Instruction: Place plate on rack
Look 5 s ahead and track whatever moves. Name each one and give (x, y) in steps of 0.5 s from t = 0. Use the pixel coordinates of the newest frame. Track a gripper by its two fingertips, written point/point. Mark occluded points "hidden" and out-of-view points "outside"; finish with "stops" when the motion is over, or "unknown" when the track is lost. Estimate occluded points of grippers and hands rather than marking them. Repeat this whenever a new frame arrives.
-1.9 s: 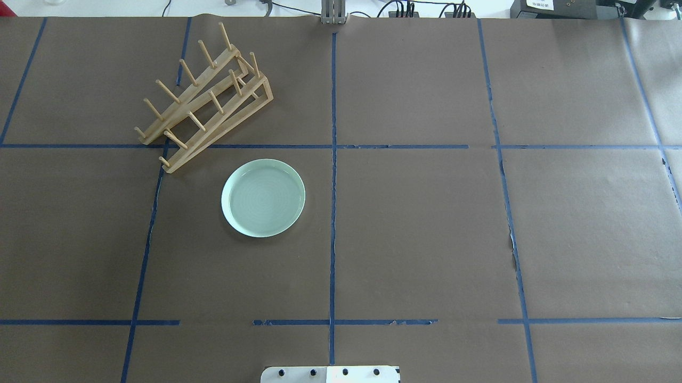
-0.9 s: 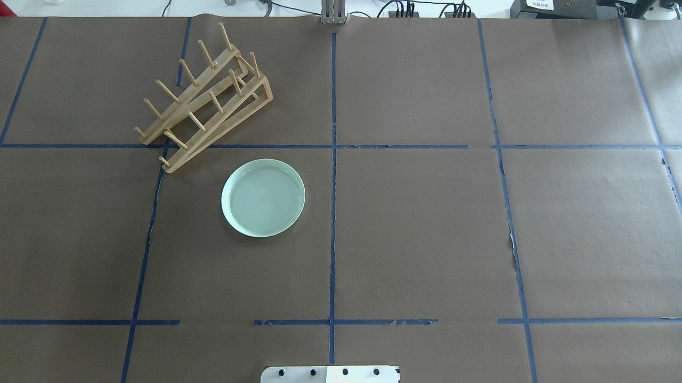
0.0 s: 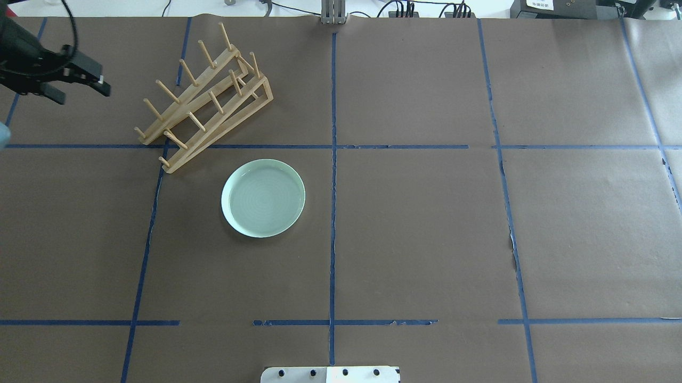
pale green plate: (263, 198) (263, 198) (263, 198) (263, 198) (263, 198) (263, 198) (258, 193) (252, 183) (246, 142) (241, 61) (231, 12)
robot's left gripper: (64, 101)/(106, 94) (209, 149)/(251, 141) (263, 184)/(302, 180) (282, 206)/(316, 203) (291, 206)/(313, 204) (292, 208)/(311, 206) (298, 209)/(302, 209) (291, 202)/(292, 202) (290, 132)/(292, 132) (272, 20)/(273, 19) outside

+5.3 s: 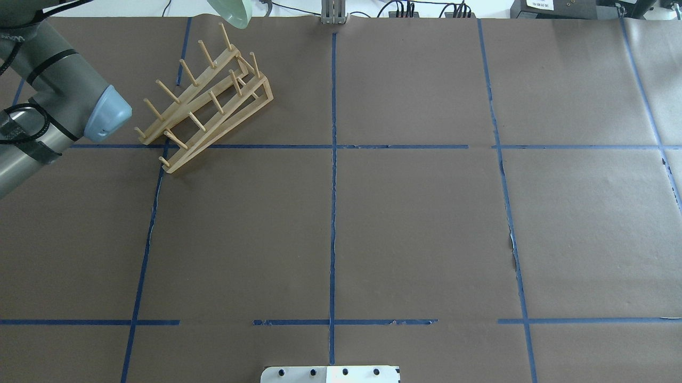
pale green plate: (223, 0) (212, 7) (218, 22) (221, 29) (225, 39) (227, 42) stops
robot's left gripper: outside outside outside outside (224, 8)/(224, 7) (229, 21)/(230, 20) (232, 29)/(232, 28) (225, 37)/(234, 18) (178, 24)/outside (77, 35)/(115, 29) outside

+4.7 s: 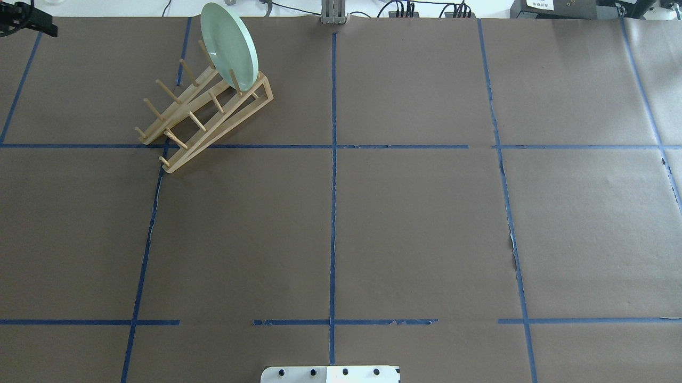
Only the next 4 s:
robot's left gripper: (9, 28)/(53, 33) outside outside outside outside outside outside stops

